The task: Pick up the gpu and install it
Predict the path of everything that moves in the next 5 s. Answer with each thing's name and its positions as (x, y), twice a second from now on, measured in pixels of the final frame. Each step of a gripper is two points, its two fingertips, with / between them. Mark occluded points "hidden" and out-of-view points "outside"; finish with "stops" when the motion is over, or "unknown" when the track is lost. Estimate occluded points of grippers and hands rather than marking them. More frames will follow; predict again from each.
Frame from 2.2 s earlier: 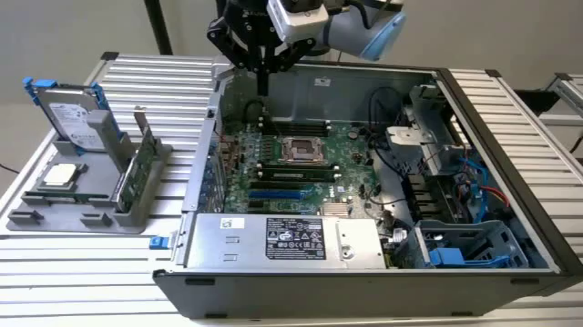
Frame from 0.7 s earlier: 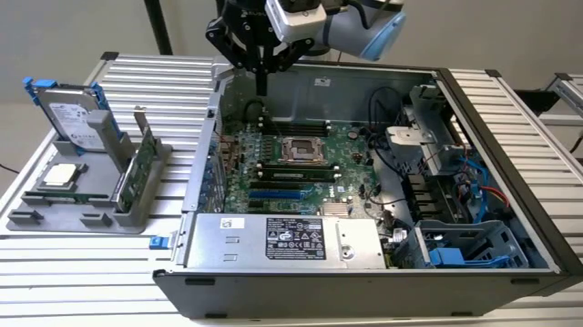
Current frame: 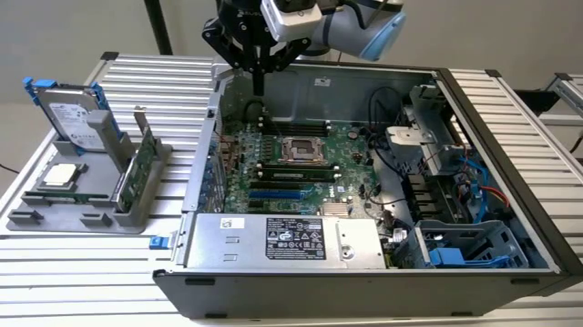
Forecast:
gripper: (259, 92)/(259, 92) (258, 92)/(258, 92) (257, 92)/(257, 92) (255, 92)/(255, 92) (253, 92)/(253, 92) (251, 92)/(251, 92) (248, 92)/(248, 92) (246, 92)/(246, 92) (243, 92)/(243, 92) (241, 92)/(241, 92) (238, 92)/(238, 92)

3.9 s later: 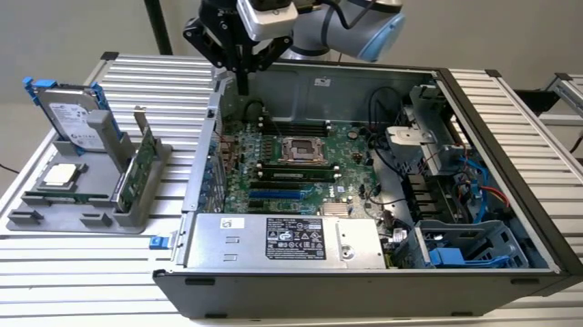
gripper: (244, 92)/(244, 92) (241, 92)/(241, 92) (238, 92)/(238, 92) (235, 92)/(235, 92) (232, 92)/(232, 92) (229, 92)/(229, 92) (226, 92)/(226, 92) (223, 92)/(223, 92) (220, 91)/(220, 91) (215, 91)/(215, 91) (211, 91)/(211, 91)

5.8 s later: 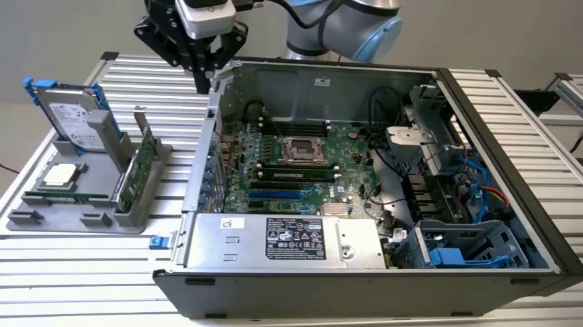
gripper: (204, 91)/(204, 91) (201, 91)/(201, 91) (197, 91)/(197, 91) (194, 91)/(194, 91) (190, 91)/(190, 91) (187, 91)/(187, 91) (184, 91)/(184, 91) (180, 91)/(180, 91) (177, 90)/(177, 90) (173, 90)/(173, 90) (169, 90)/(169, 90)

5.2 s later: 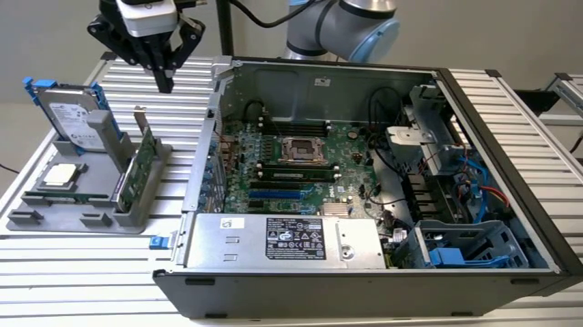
gripper: (167, 90)/(167, 90) (162, 90)/(162, 90) (156, 90)/(156, 90) (151, 90)/(151, 90) (145, 90)/(145, 90) (140, 90)/(140, 90) (135, 89)/(135, 89) (130, 89)/(130, 89) (125, 89)/(125, 89) (120, 89)/(120, 89) (115, 89)/(115, 89)

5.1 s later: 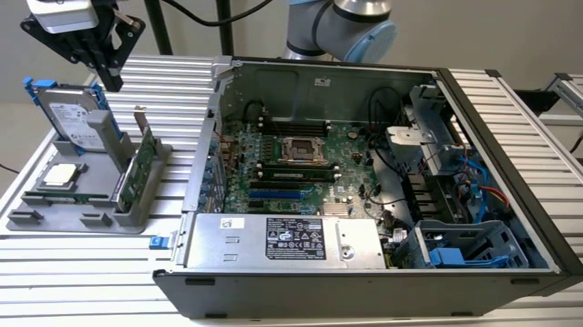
gripper: (114, 89)/(114, 89) (110, 89)/(110, 89) (106, 89)/(106, 89) (102, 89)/(102, 89) (98, 88)/(98, 88) (95, 88)/(95, 88) stops

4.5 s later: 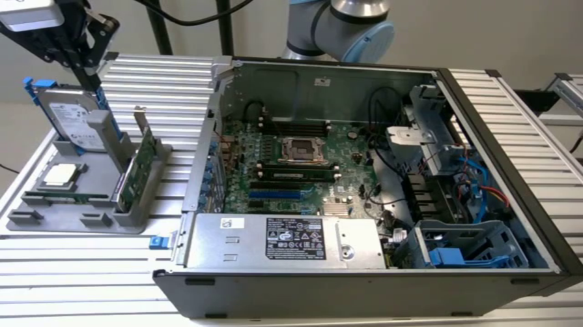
gripper: (92, 88)/(92, 88) (91, 88)/(91, 88) (120, 82)/(52, 78) (118, 82)/(51, 78) (119, 83)/(51, 79) (119, 84)/(52, 80) (120, 84)/(53, 81) stops

